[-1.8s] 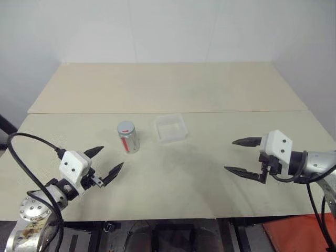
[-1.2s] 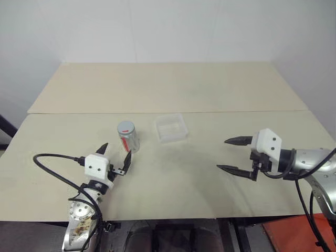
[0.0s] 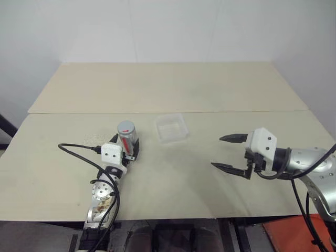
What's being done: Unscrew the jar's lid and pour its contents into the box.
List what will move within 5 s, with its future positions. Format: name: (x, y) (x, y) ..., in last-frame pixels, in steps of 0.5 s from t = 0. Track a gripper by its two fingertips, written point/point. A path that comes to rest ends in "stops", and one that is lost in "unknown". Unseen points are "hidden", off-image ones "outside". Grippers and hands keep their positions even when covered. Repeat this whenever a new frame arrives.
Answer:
silver jar with red stripe: (129, 139) (133, 136) (142, 135) (153, 137) (153, 137) (156, 143) (163, 153) (170, 151) (167, 143) stops
gray lid with red mark: (125, 128) (130, 125) (140, 124) (151, 127) (152, 127) (156, 135) (164, 146) (171, 144) (168, 134) (168, 132) (167, 131)
left gripper: (118, 133)/(138, 138) (126, 133)/(141, 136) (136, 133)/(149, 138) (147, 136)/(159, 143) (148, 136)/(160, 144) (150, 143)/(162, 151) (158, 153)/(171, 164) (163, 151)/(176, 162) (161, 142)/(174, 150) (160, 140)/(172, 149) (160, 139)/(172, 149)
right gripper: (219, 139)/(211, 163) (199, 129)/(188, 151) (170, 117)/(154, 137) (161, 116)/(145, 135) (157, 119)/(144, 134) (157, 127)/(148, 144) (160, 137)/(162, 158) (164, 133)/(167, 158) (174, 114)/(159, 135) (173, 116)/(155, 134) (170, 119)/(153, 133)

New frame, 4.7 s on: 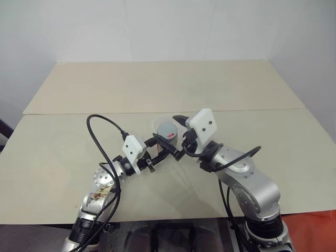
silver jar with red stripe: (167, 140) (167, 140) (170, 146) (173, 152) (169, 149) (168, 145) (169, 144) (166, 144) (163, 143) (164, 144) (167, 145)
gray lid with red mark: (167, 131) (167, 131) (172, 138) (175, 144) (170, 142) (168, 138) (169, 136) (166, 136) (163, 135) (165, 136) (168, 137)
left gripper: (160, 139)/(172, 149) (160, 139)/(172, 149) (164, 145)/(176, 155) (167, 150)/(179, 162) (163, 148)/(175, 159) (161, 145)/(174, 154) (162, 144)/(174, 154) (160, 143)/(172, 152) (157, 142)/(169, 150) (158, 143)/(170, 151) (160, 144)/(172, 153)
right gripper: (172, 117)/(153, 133) (168, 121)/(153, 133) (165, 129)/(162, 146) (162, 139)/(170, 159) (167, 131)/(170, 155) (175, 118)/(170, 144) (166, 118)/(149, 138) (176, 119)/(160, 138) (190, 122)/(173, 139) (182, 121)/(166, 138) (171, 121)/(155, 138)

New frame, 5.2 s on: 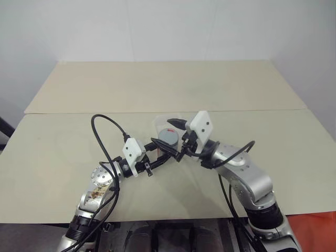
silver jar with red stripe: (167, 145) (167, 144) (166, 144) (166, 144) (166, 144) (166, 144) (166, 144) (164, 145) (163, 145) (160, 143) (152, 132)
gray lid with red mark: (169, 137) (168, 136) (167, 136) (167, 136) (168, 136) (168, 136) (171, 137) (188, 137) (206, 137) (215, 144) (214, 156)
left gripper: (161, 144)/(172, 154) (160, 144)/(172, 153) (159, 143)/(171, 151) (160, 142)/(171, 151) (160, 142)/(171, 152) (160, 143)/(171, 153) (160, 143)/(170, 153) (158, 143)/(169, 152) (157, 143)/(168, 152) (154, 142)/(166, 150) (146, 130)/(157, 138)
right gripper: (167, 120)/(151, 138) (181, 123)/(164, 140) (194, 124)/(177, 140) (183, 127)/(168, 146) (174, 126)/(158, 144) (171, 126)/(156, 141) (173, 128)/(160, 141) (189, 129)/(177, 140) (205, 130)/(194, 138) (214, 138)/(204, 146) (215, 145)/(202, 158)

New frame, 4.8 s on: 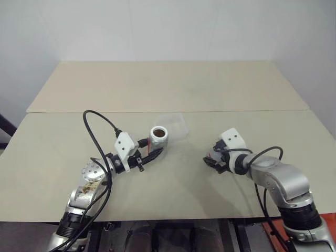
silver jar with red stripe: (158, 141) (143, 119) (154, 109) (165, 104) (160, 102) (135, 101) (130, 119) (126, 129) stops
left gripper: (152, 140)/(163, 148) (137, 115)/(148, 124) (150, 108)/(158, 111) (165, 105)/(170, 103) (159, 103)/(166, 101) (128, 102)/(143, 104) (122, 119)/(138, 121) (117, 129)/(135, 132) (112, 134)/(134, 139) (110, 146)/(129, 160) (122, 159)/(135, 181)
right gripper: (214, 149)/(203, 159) (216, 139)/(201, 156) (217, 139)/(200, 156) (217, 139)/(200, 156) (217, 140)/(200, 157) (215, 142)/(198, 159) (210, 143)/(194, 159) (208, 142)/(192, 159) (210, 144)/(196, 161) (225, 147)/(216, 169) (240, 156)/(233, 181)

